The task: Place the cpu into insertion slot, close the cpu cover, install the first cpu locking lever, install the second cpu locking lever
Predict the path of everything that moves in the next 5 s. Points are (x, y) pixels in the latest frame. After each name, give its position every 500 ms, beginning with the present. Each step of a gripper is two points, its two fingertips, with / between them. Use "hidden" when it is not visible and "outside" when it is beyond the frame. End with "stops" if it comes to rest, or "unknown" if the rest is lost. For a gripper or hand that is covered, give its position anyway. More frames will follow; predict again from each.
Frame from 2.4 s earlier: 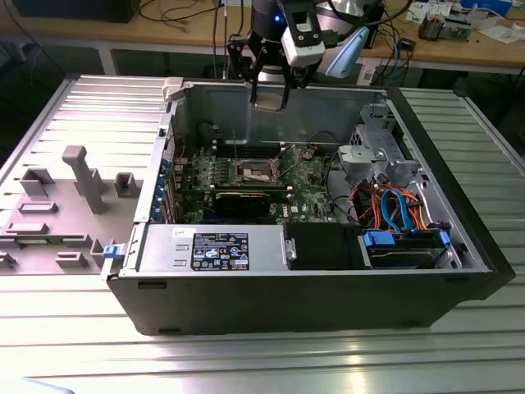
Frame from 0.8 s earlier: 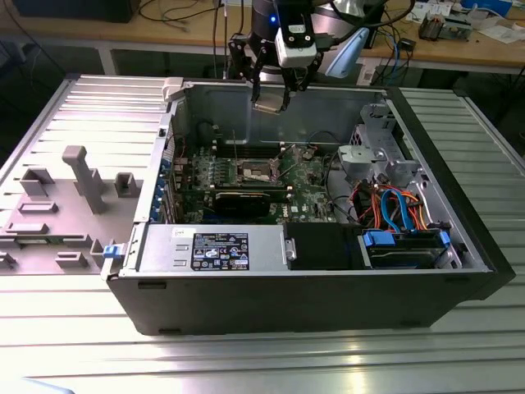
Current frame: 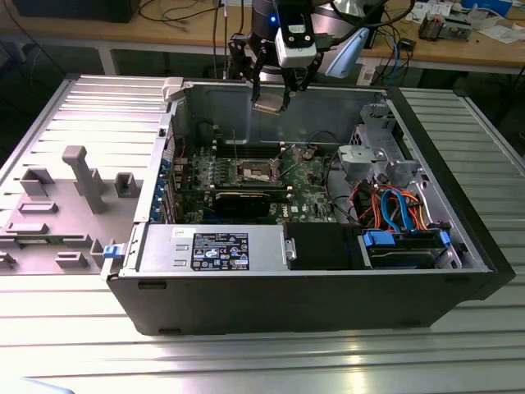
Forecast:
gripper: (283, 106)/(258, 100) (283, 106)/(259, 100) (284, 107)/(260, 100) (284, 110)/(261, 101) (284, 111)/(262, 101) (284, 111)/(262, 101) (284, 111)/(262, 101) (284, 112)/(263, 102) (284, 114)/(264, 103) stops

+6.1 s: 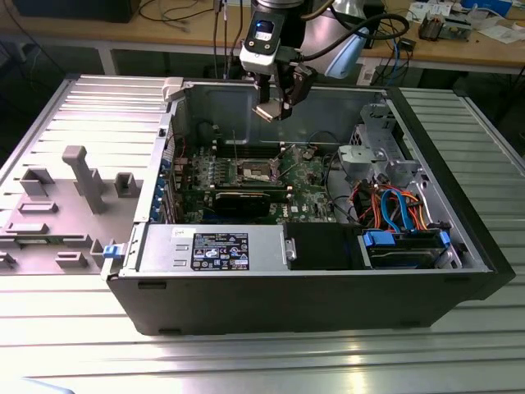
gripper: (283, 117)/(265, 104) (283, 117)/(265, 104) (282, 118)/(266, 104) (282, 119)/(267, 105) (282, 120)/(268, 105) (282, 120)/(268, 105) (282, 120)/(268, 105) (281, 120)/(269, 106) (280, 124)/(270, 109) (279, 128)/(271, 113) (279, 128)/(271, 113)

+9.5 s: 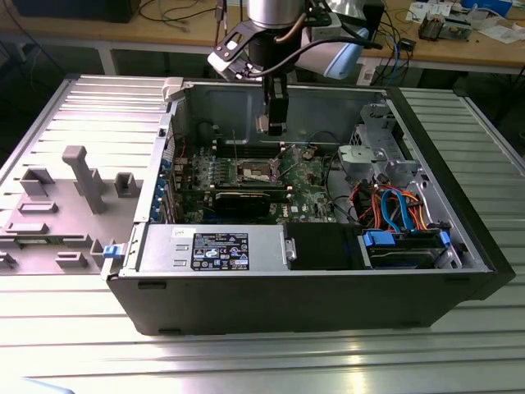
silver CPU chip: (268, 124) (268, 125) (267, 128) (266, 132) (265, 134) (264, 136) (264, 138) (263, 140) (263, 142) (262, 144) (261, 148)
gripper: (274, 133)/(272, 118) (274, 133)/(271, 118) (272, 135)/(270, 119) (270, 141)/(268, 125) (270, 142)/(268, 126) (269, 144)/(267, 128) (265, 150)/(264, 134) (265, 153)/(263, 137) stops

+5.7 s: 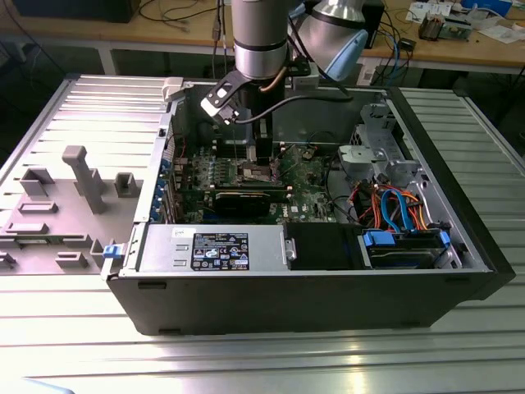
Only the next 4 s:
silver CPU chip: (260, 154) (260, 157) (259, 158) (259, 158) (259, 159) (259, 162) (258, 166) stops
gripper: (263, 163)/(261, 147) (262, 167)/(261, 151) (262, 168)/(261, 152) (262, 168)/(261, 152) (262, 168)/(261, 152) (262, 170)/(261, 154) (261, 175)/(260, 159) stops

